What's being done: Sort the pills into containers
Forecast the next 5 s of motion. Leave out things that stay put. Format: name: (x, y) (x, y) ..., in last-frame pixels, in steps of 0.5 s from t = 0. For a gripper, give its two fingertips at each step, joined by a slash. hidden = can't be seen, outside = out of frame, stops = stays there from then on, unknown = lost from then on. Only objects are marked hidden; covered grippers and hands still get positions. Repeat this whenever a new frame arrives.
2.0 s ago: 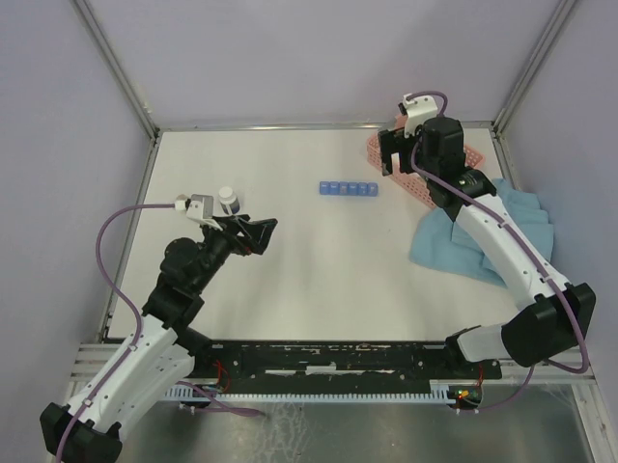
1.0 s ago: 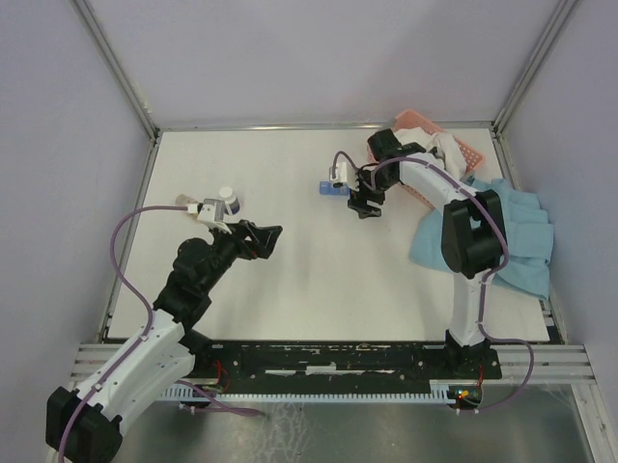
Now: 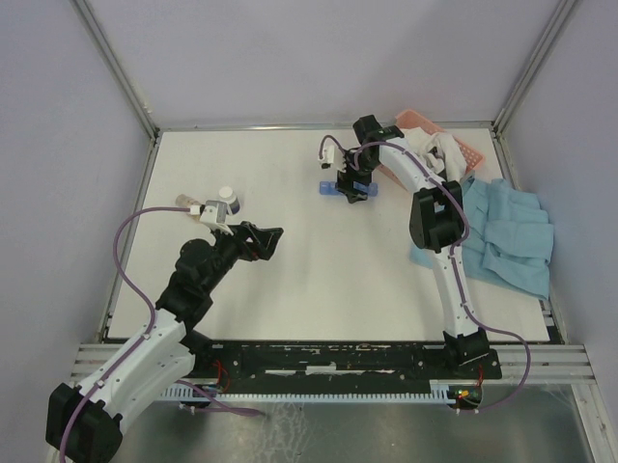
blue pill organizer: (349, 189) (349, 191) (349, 218) (336, 254) stops
robot's left gripper: (255, 225)/(280, 228) (255, 225)/(280, 228) (260, 228)/(283, 232) (282, 249)/(286, 249) (297, 262)/(297, 262) (304, 244)/(304, 244) (308, 254)/(308, 254) (296, 241)/(300, 242) (288, 260)/(300, 260) (294, 258)/(302, 257) (297, 259)/(304, 258)
robot's right gripper: (351, 202)/(352, 177) (354, 202)/(353, 185) (361, 225)/(359, 213) (351, 261)/(348, 248) (347, 262)/(344, 249) (347, 262)/(345, 248) (347, 262)/(345, 248) (349, 268)/(343, 241) (330, 266)/(321, 239) (320, 265)/(315, 241) (318, 266)/(314, 245)

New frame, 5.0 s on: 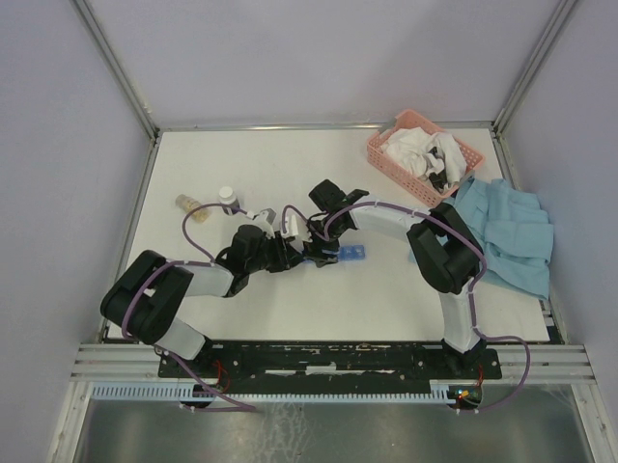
robot's right gripper: (318, 266)/(314, 245) (318, 263)/(315, 248) (318, 263)/(315, 240) (317, 257)/(314, 236) (317, 254)/(315, 241) (317, 257)/(315, 244) (317, 257)/(316, 244) (319, 251)/(320, 232) (321, 243)/(323, 221) (331, 258)/(332, 235) (336, 262)/(336, 244)

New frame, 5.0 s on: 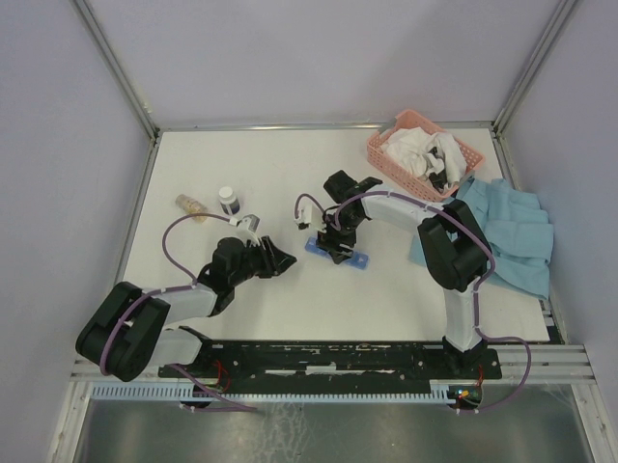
robot's left gripper: (287, 259)/(295, 258) (288, 262)/(296, 261) (298, 273)/(305, 272) (303, 274)/(311, 272) (306, 272)/(313, 271) stops
robot's right gripper: (336, 263)/(336, 245) (333, 275)/(329, 255) (331, 277)/(324, 253) (331, 277)/(321, 255) (330, 274)/(319, 253) (326, 276)/(316, 256) (324, 274)/(317, 257) (324, 270)/(318, 254) (319, 259)/(316, 245) (318, 252)/(316, 235) (317, 250)/(316, 235)

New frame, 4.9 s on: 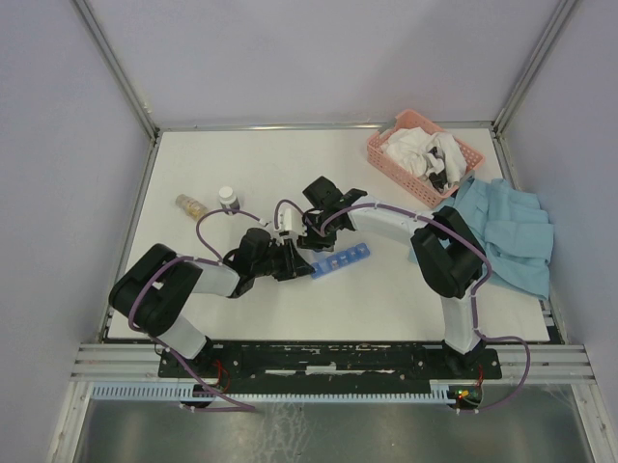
robot's left gripper: (308, 271)/(313, 270) (309, 271)/(314, 270) (309, 271)/(314, 270) (309, 270)/(314, 269) (311, 261)/(318, 260) (289, 232)/(306, 234) (233, 215)/(259, 209) (191, 202)/(210, 181) (176, 205)/(194, 182) (182, 218)/(198, 200) (190, 221)/(202, 207)
robot's right gripper: (317, 251)/(316, 235) (321, 248)/(323, 233) (320, 249)/(323, 236) (322, 248)/(326, 236) (334, 221)/(338, 204) (345, 224)/(352, 195) (354, 242)/(361, 211) stops

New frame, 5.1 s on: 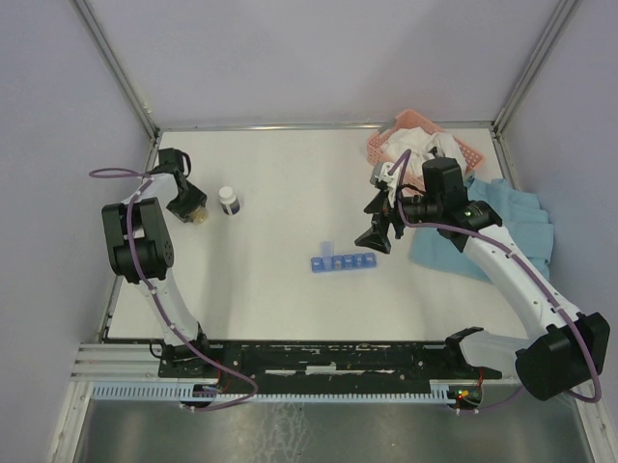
clear bottle of yellow pills: (193, 209) (204, 203) (289, 225) (315, 230) (330, 232) (339, 233) (341, 234) (343, 236) stops
robot's left gripper: (192, 219)/(201, 208) (198, 216)/(209, 204) (293, 226)/(300, 235) (328, 231)/(336, 246) (341, 231)/(350, 247) (344, 229)/(353, 245) (345, 231)/(354, 246) (347, 233)/(356, 249) (346, 236)/(355, 253) (338, 244)/(351, 271) (342, 242)/(355, 266)
robot's right gripper: (356, 241)/(364, 211) (355, 243)/(362, 212) (347, 235)/(351, 209) (348, 226)/(347, 200) (340, 244)/(335, 216) (336, 251)/(331, 226) (336, 250)/(331, 225) (336, 248)/(332, 227) stops

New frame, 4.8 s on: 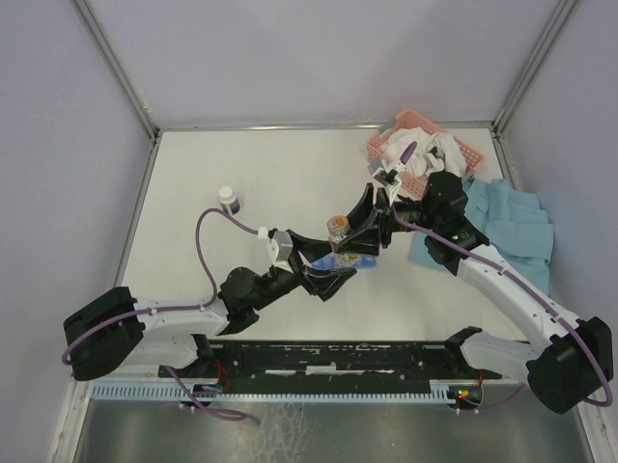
clear bottle of yellow pills: (343, 240) (342, 240) (341, 239) (339, 238) (341, 237) (346, 253) (347, 254) (346, 252) (344, 247) (344, 245) (343, 242)
robot's left gripper: (341, 243)/(355, 267) (345, 241)/(355, 261) (347, 244)/(355, 258) (347, 241)/(354, 255) (327, 255)/(337, 281) (308, 223)/(324, 248) (322, 224)/(341, 230) (331, 232)/(346, 236) (331, 234)/(344, 237) stops
robot's right gripper: (335, 247)/(333, 231) (335, 247)/(332, 231) (334, 251)/(331, 230) (332, 245)/(330, 230) (334, 251)/(331, 234) (339, 265)/(335, 247) (339, 265)/(336, 247) (339, 265)/(337, 246) (339, 261)/(337, 243) (339, 262)/(338, 243) (333, 262)/(333, 233)

